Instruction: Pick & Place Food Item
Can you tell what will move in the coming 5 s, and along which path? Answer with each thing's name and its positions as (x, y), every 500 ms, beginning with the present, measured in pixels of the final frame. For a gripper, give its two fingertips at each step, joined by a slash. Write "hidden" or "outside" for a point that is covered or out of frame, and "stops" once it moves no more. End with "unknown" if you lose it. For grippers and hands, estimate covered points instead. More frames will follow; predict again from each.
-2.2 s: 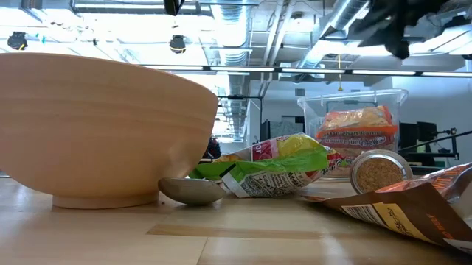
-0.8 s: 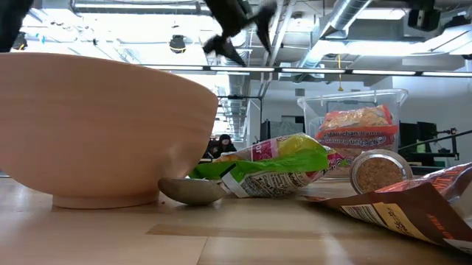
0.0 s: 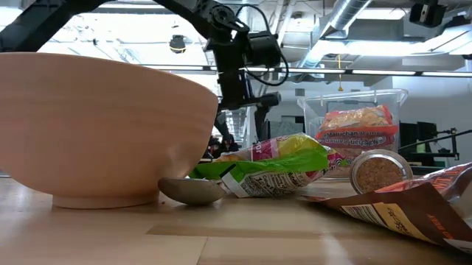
spice bottle with white cap: hidden hidden hidden hidden (237, 161) (235, 161) (234, 161) (233, 161) (235, 157) (252, 136) (252, 132)
robot's left gripper: (229, 139)/(258, 137) (219, 148)/(251, 146) (222, 155)/(250, 152) (227, 155)/(245, 153) (226, 157)/(247, 157) (233, 130)/(260, 125) (241, 134)/(267, 129) (242, 157)/(269, 155) (238, 167)/(261, 166) (252, 135)/(270, 133) (249, 115)/(267, 112)

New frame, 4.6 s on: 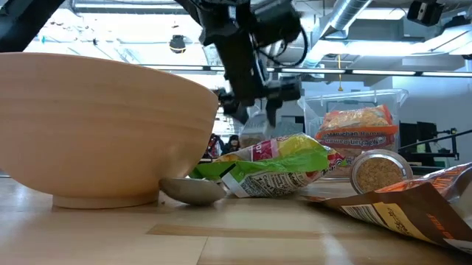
spice bottle with white cap: (255, 132) (251, 132) (249, 135) (247, 135) (259, 144) stops
robot's left gripper: (254, 123)/(272, 121) (244, 119)/(262, 115) (245, 114)/(263, 112) (243, 117)/(258, 114) (265, 126)/(280, 126) (263, 127)/(289, 126) (265, 101)/(292, 98) (268, 42)/(285, 29) (264, 58)/(274, 43) (275, 107)/(283, 104) (264, 128)/(271, 128)
robot's right gripper: outside outside outside outside/(398, 3) outside/(398, 5) outside/(397, 8) outside/(397, 8) outside/(395, 4) outside outside/(393, 6) outside/(393, 8)

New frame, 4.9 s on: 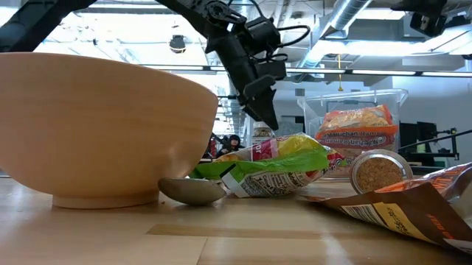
spice bottle with white cap: (263, 146) (249, 146) (236, 146) (234, 146) (234, 146) (234, 138) (224, 120) (167, 75) (136, 74) hidden hidden
robot's left gripper: (268, 126)/(275, 126) (268, 124)/(273, 123) (270, 117)/(270, 117) (247, 106)/(252, 103) (233, 127)/(242, 124) (234, 129)/(241, 126) (233, 98)/(241, 94) (166, 60)/(176, 58) (126, 59)/(140, 61) (104, 100)/(119, 101) (105, 120)/(121, 121)
robot's right gripper: outside/(393, 8) outside/(393, 8) outside/(393, 8) outside/(394, 11) outside/(394, 16) (401, 1)/(396, 21) (400, 0)/(396, 20) (398, 1)/(394, 20) (398, 2)/(394, 21) (400, 8)/(397, 27) (398, 10)/(397, 29)

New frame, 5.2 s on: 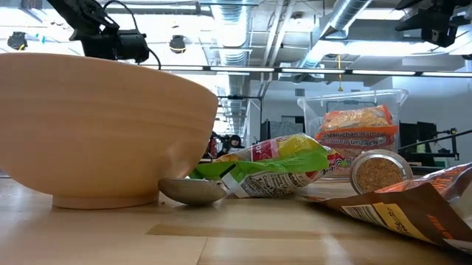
robot's left gripper: (109, 123)/(124, 123) (115, 128)/(131, 128) (118, 123)/(133, 121) (122, 118)/(139, 114) (125, 118)/(140, 114) (126, 105)/(137, 101) (111, 126)/(111, 126) (118, 136)/(118, 136) (127, 133)/(127, 133) (135, 121)/(135, 121) (150, 93)/(150, 93)
robot's right gripper: (397, 10)/(397, 29) (392, 17)/(393, 35) (391, 18)/(392, 35) stops

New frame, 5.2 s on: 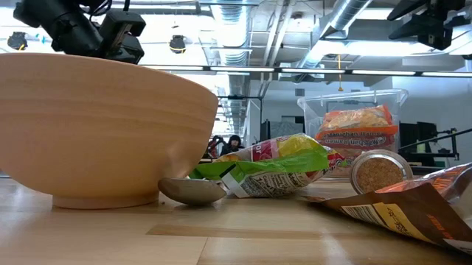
robot's left gripper: (143, 104)/(143, 104) (150, 104)/(150, 104) (144, 100)/(144, 100) (129, 92)/(129, 92) (132, 85)/(132, 85) (148, 87)/(148, 87) outside outside outside (265, 120)/(263, 113) (259, 140)/(257, 138)

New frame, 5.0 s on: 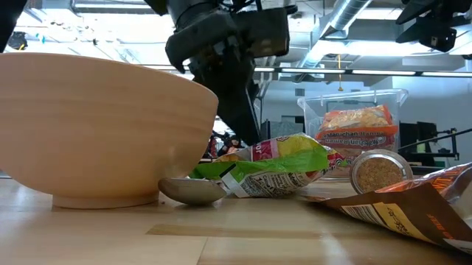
green and yellow snack bag: (269, 166) (272, 166) (276, 167) (282, 167) (281, 167) (282, 163) (296, 141) (310, 119) (316, 89) (316, 52) (316, 16)
robot's left gripper: (259, 140)/(257, 138) (261, 147)/(260, 145) (271, 139)/(271, 139) (292, 127)/(294, 122) (287, 138)/(289, 136) (279, 146)/(280, 144) (280, 153)/(281, 153) (298, 117)/(298, 117) (305, 35)/(305, 35) (302, 3)/(302, 3) outside
robot's right gripper: (398, 24)/(397, 41) (398, 24)/(398, 41) (398, 24)/(397, 41) (398, 25)/(398, 42) (398, 25)/(398, 42) (398, 25)/(398, 42) (398, 25)/(398, 42) (396, 23)/(396, 40) (380, 8)/(381, 26) outside/(360, 8) outside/(335, 19)

